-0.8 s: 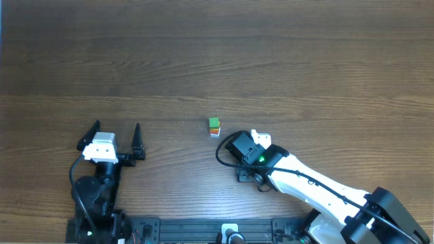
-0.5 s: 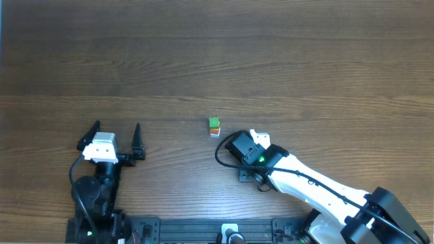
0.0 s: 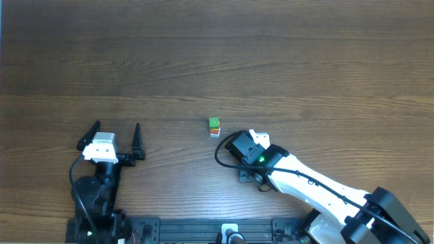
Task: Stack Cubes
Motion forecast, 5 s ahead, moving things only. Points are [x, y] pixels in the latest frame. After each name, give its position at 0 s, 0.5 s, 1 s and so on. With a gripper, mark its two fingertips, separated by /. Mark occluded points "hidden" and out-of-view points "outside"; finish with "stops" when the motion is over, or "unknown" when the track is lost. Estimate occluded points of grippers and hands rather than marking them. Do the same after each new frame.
robot's right gripper: [249, 170]/[261, 169] [251, 170]/[260, 170] [253, 170]/[257, 170] [244, 154]/[248, 153] [226, 117]/[230, 116] [216, 115]/[221, 115] [213, 118]/[218, 118] [212, 121]/[216, 121] [212, 122]/[216, 121] [207, 122]/[220, 121] [197, 123]/[230, 120]

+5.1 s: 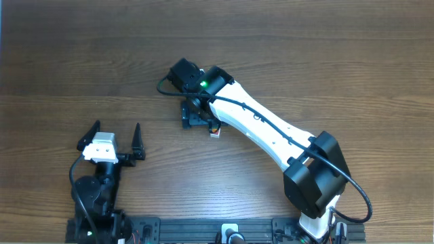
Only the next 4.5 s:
robot's right gripper: [195, 121]/[228, 118] [198, 77]/[234, 71] [291, 71]/[337, 72] [295, 117]/[335, 114] [298, 129]/[338, 125] [294, 124]/[332, 119] [291, 127]/[327, 122] stops

